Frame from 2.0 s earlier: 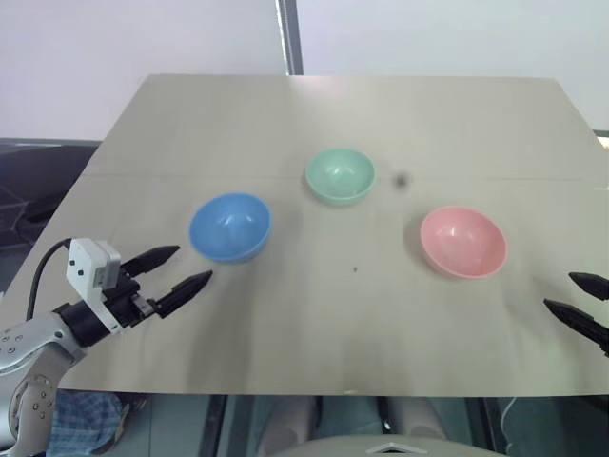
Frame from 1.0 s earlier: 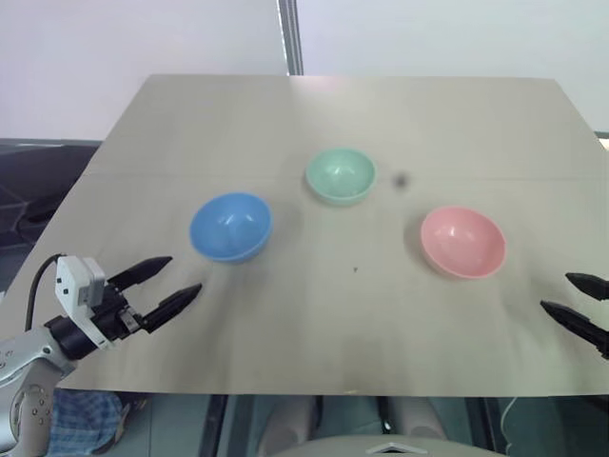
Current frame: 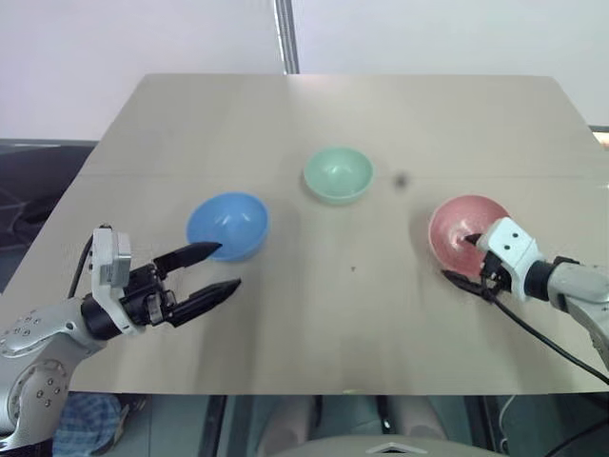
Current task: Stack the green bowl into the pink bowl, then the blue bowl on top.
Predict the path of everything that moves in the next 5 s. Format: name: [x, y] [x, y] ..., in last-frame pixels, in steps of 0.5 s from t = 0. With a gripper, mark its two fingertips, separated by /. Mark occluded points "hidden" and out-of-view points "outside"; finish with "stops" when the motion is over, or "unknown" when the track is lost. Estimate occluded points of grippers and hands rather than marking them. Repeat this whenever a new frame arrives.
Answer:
pink bowl: [469, 234] [473, 228] [482, 228] [382, 224] [364, 248] [352, 256] [347, 259] stops
left gripper: [223, 245]/[242, 280] [226, 245]/[246, 279] [229, 245]/[249, 279] [233, 248]/[252, 283] [230, 251]/[248, 288] [230, 251]/[248, 287] [227, 247]/[246, 281] [224, 241]/[244, 274] [215, 238]/[236, 269] [185, 232]/[210, 260] [184, 237]/[210, 266]
right gripper: [464, 238]/[441, 271] [469, 250]/[452, 273] [466, 253]/[454, 259] [377, 257]/[373, 269] [363, 277]/[357, 291] [379, 238]/[372, 269] [457, 187]/[437, 213] [472, 215]/[449, 243] [449, 200]/[427, 233] [401, 174]/[384, 209] [384, 170]/[368, 208]

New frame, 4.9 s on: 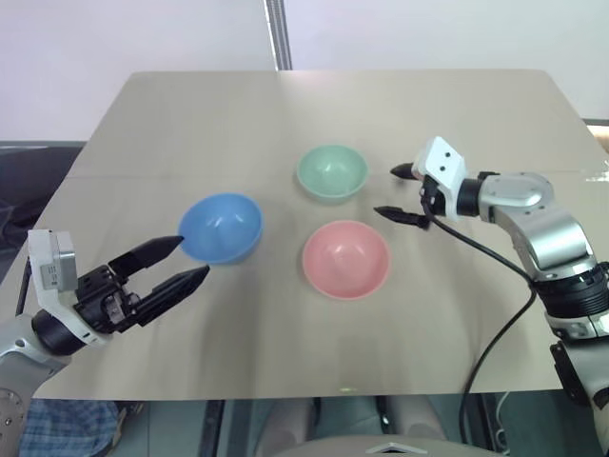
green bowl: [334, 173] [331, 173] [333, 171] [338, 168] [340, 161] [355, 188] [356, 248] [346, 260] stops
blue bowl: [223, 228] [220, 229] [217, 230] [214, 232] [211, 233] [217, 230] [219, 229] [219, 229] [225, 228] stops
left gripper: [184, 237]/[210, 266] [184, 237]/[210, 266] [185, 236]/[211, 265] [187, 234]/[213, 264] [188, 232]/[214, 263] [204, 229]/[225, 260] [217, 221]/[233, 251] [220, 220]/[235, 251] [216, 226]/[232, 255] [209, 230]/[229, 255] [211, 233]/[232, 253]
right gripper: [389, 171]/[373, 208] [362, 166]/[350, 206] [354, 174]/[345, 206] [347, 183]/[341, 202] [341, 188]/[337, 196] [363, 227]/[363, 235] [374, 288]/[376, 296] [362, 278]/[372, 308] [449, 257]/[447, 287] [500, 250]/[487, 286] [499, 248]/[484, 291]

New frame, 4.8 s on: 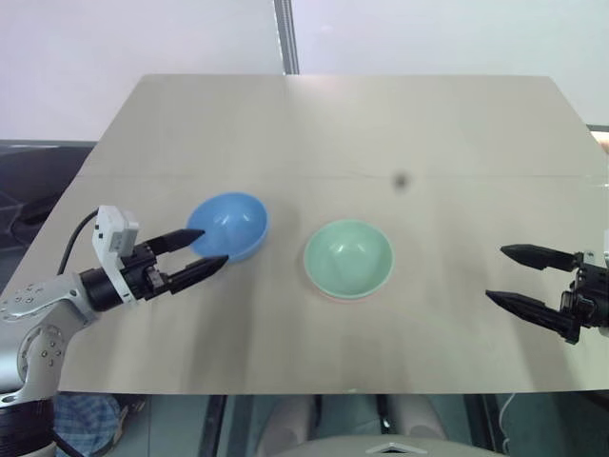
blue bowl: [227, 227] [228, 222] [229, 218] [241, 219] [256, 234] [261, 236] [263, 234] [253, 229] [249, 219] [273, 198] [321, 195]
left gripper: [205, 231]/[229, 256] [222, 234]/[237, 249] [239, 237]/[245, 242] [248, 227]/[251, 231] [256, 213]/[258, 217] [254, 219]/[262, 251] [254, 228]/[262, 273] [251, 244]/[258, 268] [251, 247]/[257, 255] [269, 230]/[274, 238] [307, 234]/[309, 243]

